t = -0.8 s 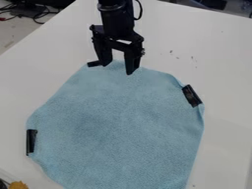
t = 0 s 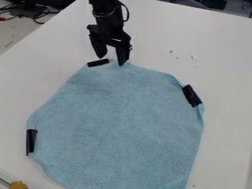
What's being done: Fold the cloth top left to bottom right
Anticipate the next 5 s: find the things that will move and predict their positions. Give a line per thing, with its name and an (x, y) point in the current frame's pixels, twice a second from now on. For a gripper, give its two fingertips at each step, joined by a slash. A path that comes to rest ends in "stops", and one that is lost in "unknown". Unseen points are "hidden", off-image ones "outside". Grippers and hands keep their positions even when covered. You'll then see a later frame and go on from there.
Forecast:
light blue cloth: (117, 130) (117, 130) (117, 130) (117, 130) (117, 130) (117, 130) (117, 129) (117, 127) (118, 121) (119, 114) (120, 113)
black robot gripper: (100, 58)/(120, 66) (94, 55)/(112, 62) (96, 58)/(105, 61) (93, 56)/(105, 61) (90, 54)/(106, 61) (90, 55)/(106, 61) (91, 57)/(105, 62) (94, 56)/(106, 61) (103, 48)/(111, 51) (111, 39)/(116, 42) (118, 43)/(125, 46)

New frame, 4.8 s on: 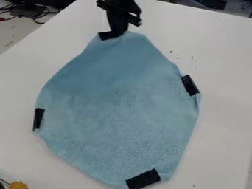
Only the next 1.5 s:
light blue cloth: (119, 110) (121, 117) (123, 124) (125, 130)
black robot gripper: (116, 34)/(119, 36) (120, 55)/(133, 61) (124, 76)/(146, 87) (128, 97)/(160, 112)

